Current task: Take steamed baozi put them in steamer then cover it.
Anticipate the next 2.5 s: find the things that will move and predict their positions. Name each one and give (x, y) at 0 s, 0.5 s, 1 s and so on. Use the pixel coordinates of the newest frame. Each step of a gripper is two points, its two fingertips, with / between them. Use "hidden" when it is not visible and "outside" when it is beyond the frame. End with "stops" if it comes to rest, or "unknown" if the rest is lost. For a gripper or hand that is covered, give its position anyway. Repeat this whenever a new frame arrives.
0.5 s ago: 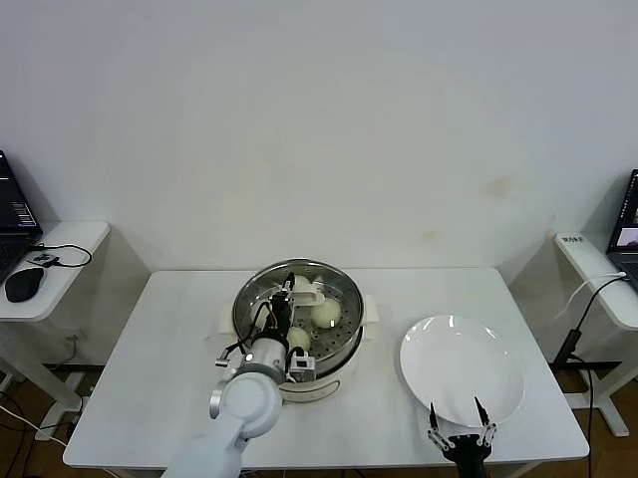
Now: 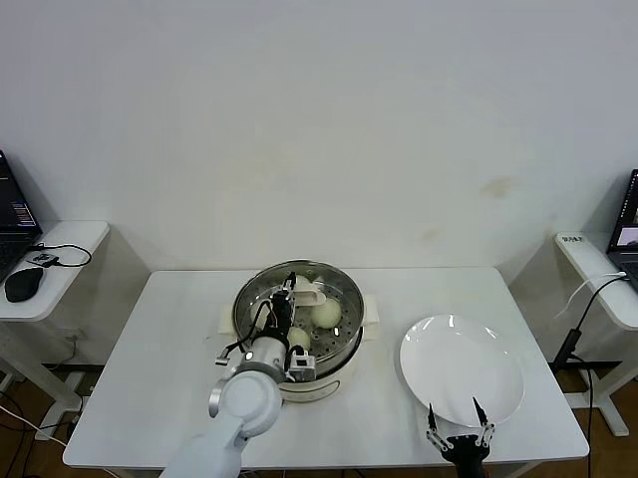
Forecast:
robot's left gripper: (295, 272)/(296, 275) (296, 272)/(297, 279) (276, 269)/(285, 294) (219, 300)/(255, 328) (152, 360)/(201, 365) (141, 402)/(190, 398)
robot's right gripper: (475, 400)/(434, 404) (474, 401)/(432, 405) (472, 401)/(430, 406) (472, 403)/(430, 408) (467, 411)/(425, 419) (447, 413)/(406, 425)

